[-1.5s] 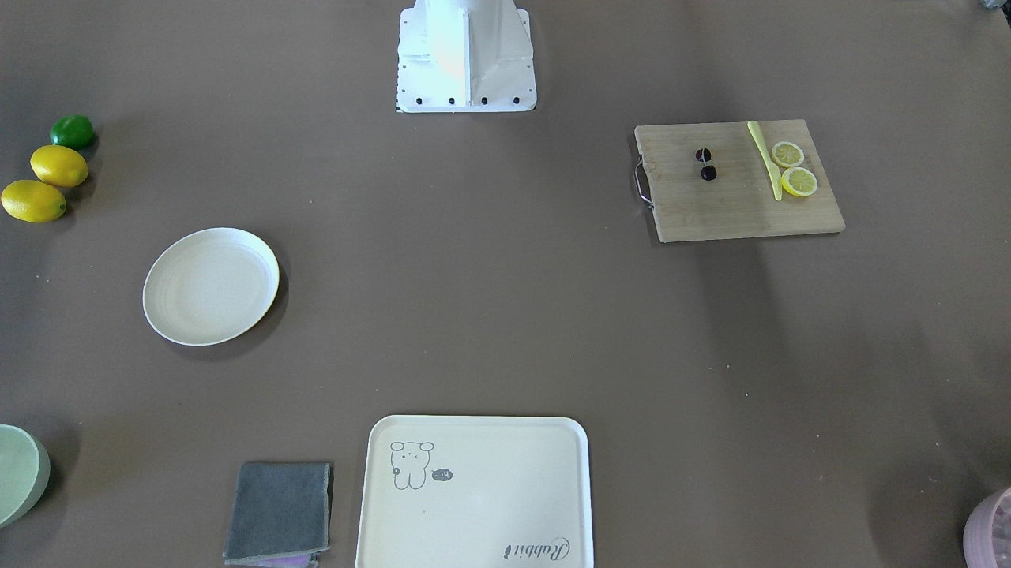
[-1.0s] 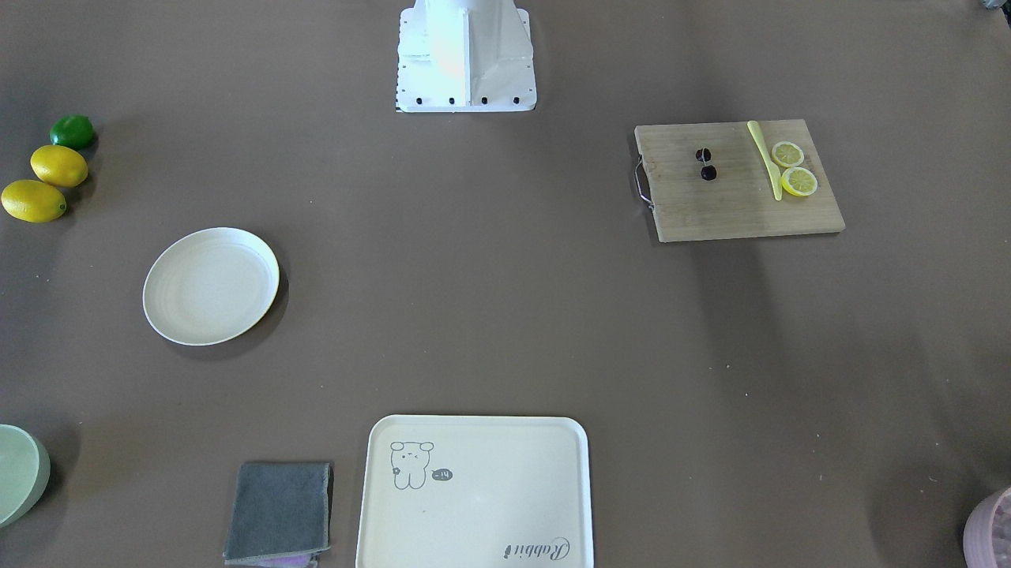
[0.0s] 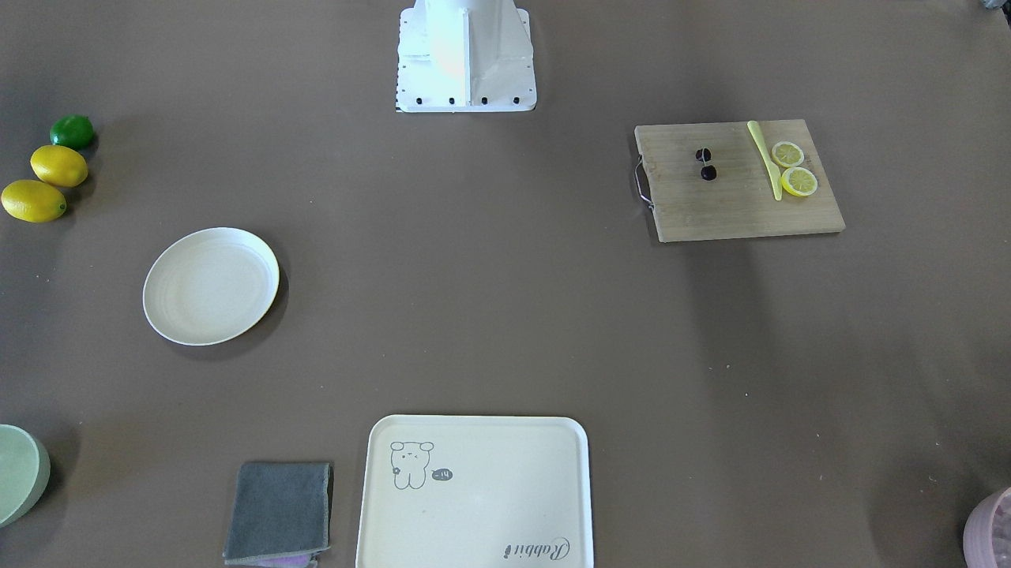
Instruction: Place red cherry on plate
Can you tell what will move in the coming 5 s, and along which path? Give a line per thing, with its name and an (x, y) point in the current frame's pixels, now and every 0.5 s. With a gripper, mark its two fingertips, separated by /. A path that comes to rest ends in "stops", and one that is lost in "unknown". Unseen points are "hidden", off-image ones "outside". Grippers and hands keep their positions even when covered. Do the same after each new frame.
round white plate: (210, 286) (210, 286) (210, 286) (210, 286) (210, 286) (210, 286) (210, 286) (210, 286) (210, 286) (225, 284) (284, 280)
robot's left gripper: outside outside outside outside outside outside outside outside outside outside outside/(975, 187)
robot's right gripper: outside outside outside outside outside outside (11, 230)/outside (127, 280)/(79, 294) (167, 290)/(128, 300) (168, 296)/(153, 300) (201, 294)/(198, 295)

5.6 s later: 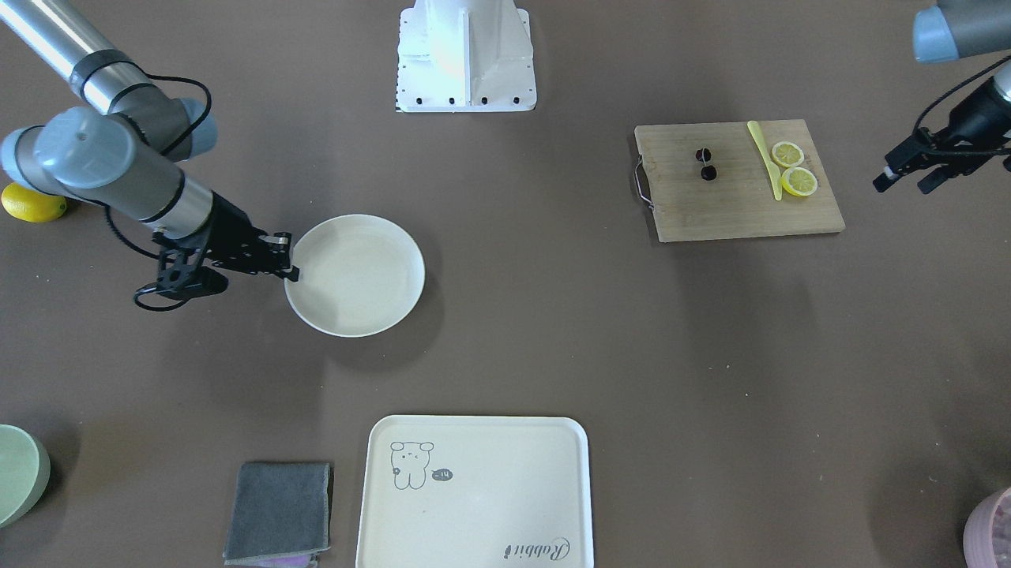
round white plate: (355, 275) (403, 261) (450, 248) (472, 241) stops
pair of dark red cherries: (706, 164) (706, 164) (706, 164) (706, 164) (704, 164) (690, 161) (653, 168) (552, 202) (484, 227) (483, 236) (482, 241)
robot's left gripper: (875, 188)/(834, 188) (769, 174)/(731, 177) (737, 170)/(700, 172) (725, 172)/(691, 173) (714, 176)/(703, 176) (705, 171)/(694, 171) (624, 175)/(615, 175) (505, 207)/(496, 208) (485, 233)/(476, 234) (533, 232)/(488, 234) (705, 250)/(649, 248)
robot's right gripper: (342, 266)/(339, 266) (408, 243)/(405, 244) (419, 240)/(416, 241) (422, 240)/(396, 244) (419, 232)/(374, 240) (387, 230)/(342, 238) (284, 246)/(238, 256) (173, 255)/(124, 265) (90, 244)/(39, 255) (56, 240)/(4, 251) (3, 239)/outside

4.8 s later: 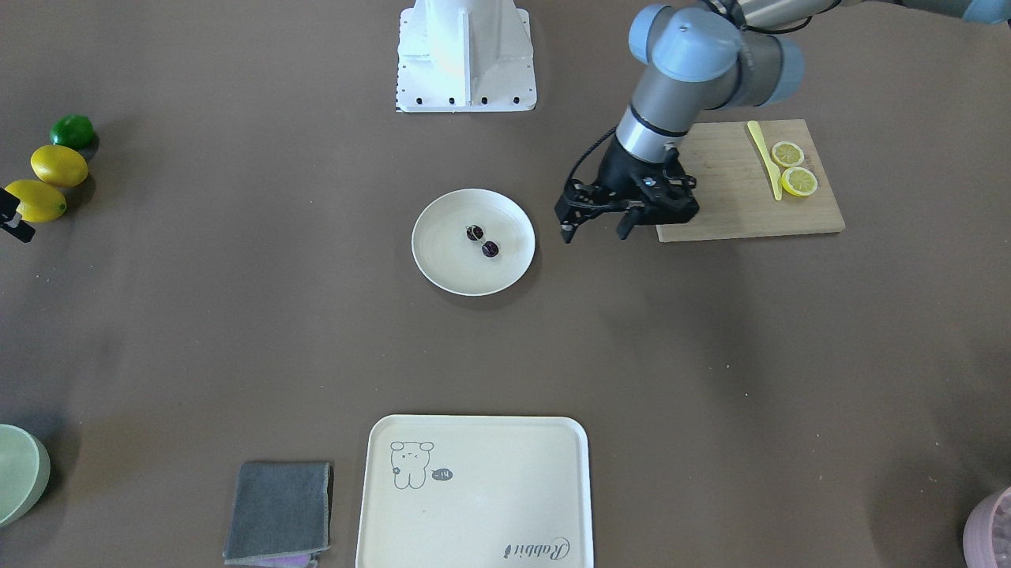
robot's left gripper: (616, 240)/(564, 242) (866, 257)/(803, 247) outside outside outside outside outside outside outside outside outside
robot's right gripper: (30, 239)/outside outside outside stops

